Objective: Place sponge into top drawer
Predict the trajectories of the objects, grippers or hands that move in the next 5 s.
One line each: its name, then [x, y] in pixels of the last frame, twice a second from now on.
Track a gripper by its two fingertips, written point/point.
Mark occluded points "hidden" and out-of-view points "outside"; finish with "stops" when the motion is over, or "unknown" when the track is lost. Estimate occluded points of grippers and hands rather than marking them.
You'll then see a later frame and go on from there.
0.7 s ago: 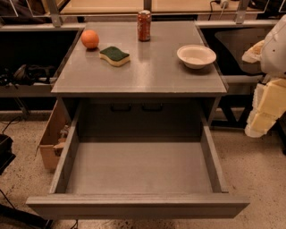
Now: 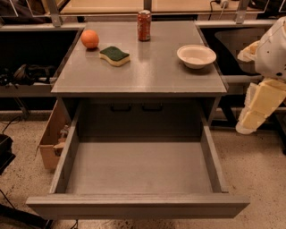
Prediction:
green and yellow sponge: [115, 56] [115, 56] [115, 56] [115, 56] [115, 56] [115, 56] [115, 56] [114, 56] [113, 55] [111, 55] [119, 51]
robot gripper with yellow fingers: [242, 130]/[239, 56] [194, 108]/[204, 48] [172, 97]/[187, 46] [160, 89]/[177, 43] [145, 74]/[164, 34] [130, 63]/[151, 29] [115, 60]/[138, 32] [105, 59]/[127, 37] [103, 63]/[122, 44] [103, 64]/[118, 49] [114, 60]/[125, 47]

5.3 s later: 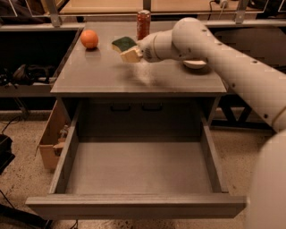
green and yellow sponge: [126, 47] [140, 61] [153, 83] [155, 117] [153, 146] [155, 153] [152, 153] [151, 157] [152, 165] stops
robot gripper with yellow fingers: [123, 58]/[134, 43] [137, 74]/[150, 55] [150, 98]/[163, 75] [153, 133]/[165, 110] [150, 164]/[162, 141] [150, 169]/[164, 147] [147, 168]/[160, 147] [146, 172]/[161, 147] [142, 179]/[164, 144] [144, 181]/[171, 138] [160, 179]/[183, 127]

